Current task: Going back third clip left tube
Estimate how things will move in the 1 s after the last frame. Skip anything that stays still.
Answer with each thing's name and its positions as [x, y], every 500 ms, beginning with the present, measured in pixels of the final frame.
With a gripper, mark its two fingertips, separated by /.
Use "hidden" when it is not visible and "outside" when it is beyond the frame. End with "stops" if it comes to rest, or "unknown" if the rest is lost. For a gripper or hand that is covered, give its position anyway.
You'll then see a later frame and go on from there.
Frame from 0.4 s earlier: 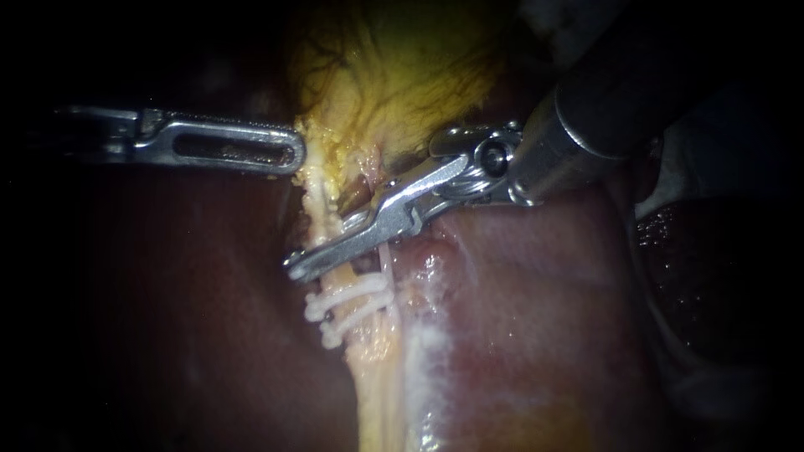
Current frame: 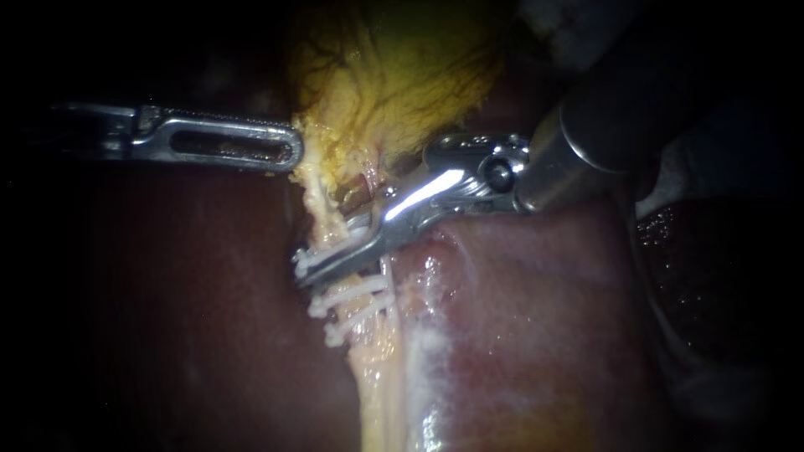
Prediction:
white plastic surgical clip: [330, 250] [350, 249] [339, 256]
right gripper: [301, 251]/[299, 284] [367, 218]/[343, 299] [460, 207]/[464, 290]

